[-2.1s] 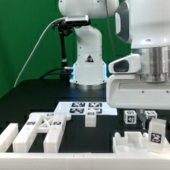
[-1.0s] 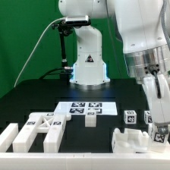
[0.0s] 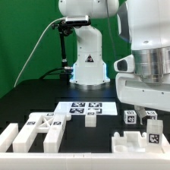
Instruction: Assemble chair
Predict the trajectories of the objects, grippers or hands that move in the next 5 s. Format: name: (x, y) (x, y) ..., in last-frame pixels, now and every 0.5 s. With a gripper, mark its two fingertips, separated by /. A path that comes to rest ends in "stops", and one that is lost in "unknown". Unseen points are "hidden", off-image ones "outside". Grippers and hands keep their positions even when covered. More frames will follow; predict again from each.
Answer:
gripper: (148, 125)/outside (142, 132)/outside (148, 132)/(164, 134) (146, 132)/(156, 136) (150, 130)/(152, 136) (150, 130)/(150, 137) (144, 120)/(145, 131) (137, 118)/(138, 128) (127, 117)/(131, 127) (115, 113)/(127, 120) (107, 115)/(127, 119)

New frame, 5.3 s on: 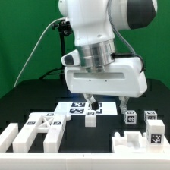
white chair leg: (91, 118) (91, 118) (91, 118) (91, 118) (91, 118) (91, 118) (91, 118) (92, 115) (93, 107) (95, 102) (104, 100)
gripper: (97, 110)/(120, 112) (93, 113)/(119, 111) (81, 115)/(107, 111) (81, 112)/(106, 111) (81, 111)/(105, 110) (78, 116)/(101, 116) (81, 117)/(102, 118) (87, 117)/(96, 118) (88, 114)/(98, 114) (89, 104)/(100, 104) (104, 94)/(116, 93)

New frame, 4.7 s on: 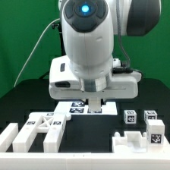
white chair leg: (95, 104) (111, 97) (115, 105) (110, 114) (120, 115) (123, 120) (125, 128) (123, 132) (121, 135) (120, 135) (120, 135)
gripper: (89, 104)/(101, 104) (102, 94)/(115, 93) (105, 100)/(118, 99) (103, 107)/(117, 107) (115, 108)/(129, 107) (116, 114)/(129, 114) (118, 120)/(131, 120) (115, 123)/(128, 123) (113, 129)/(127, 129) (110, 130)/(130, 130) (105, 130)/(136, 130)

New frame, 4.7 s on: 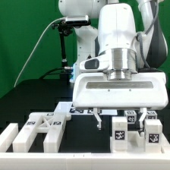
white chair leg: (120, 135) (120, 135) (120, 135) (120, 135) (121, 135) (121, 136) (122, 136) (123, 136) (123, 135) (121, 136) (121, 136)
gripper: (107, 130)/(133, 130) (104, 128)/(135, 129) (103, 126)/(136, 125) (106, 127)/(137, 126) (114, 127)/(128, 127) (117, 127)/(128, 129) (120, 127)/(126, 131) (112, 127)/(141, 130) (106, 130)/(138, 130) (116, 130)/(129, 131) (119, 128)/(126, 132)

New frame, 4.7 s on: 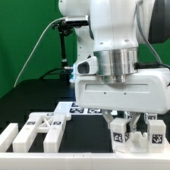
gripper: (116, 130)/(128, 131) (119, 128)/(122, 132) (118, 127)/(128, 134) (107, 129)/(135, 131) (111, 130)/(135, 130) (118, 129)/(129, 131) (123, 128)/(126, 133) (124, 127)/(127, 134) (115, 127)/(138, 134) (108, 132)/(137, 133) (114, 132)/(126, 134)

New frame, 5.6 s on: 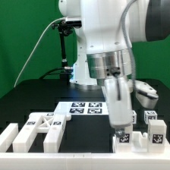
gripper: (119, 129)/(120, 134) (119, 128)/(115, 136) (121, 111)/(117, 121) (121, 112)/(117, 122) (118, 111)/(124, 120) (116, 112)/(137, 118) (101, 115)/(131, 115) (94, 116)/(125, 115) (96, 128)/(125, 128) (102, 146)/(131, 146) (107, 147)/(127, 147)

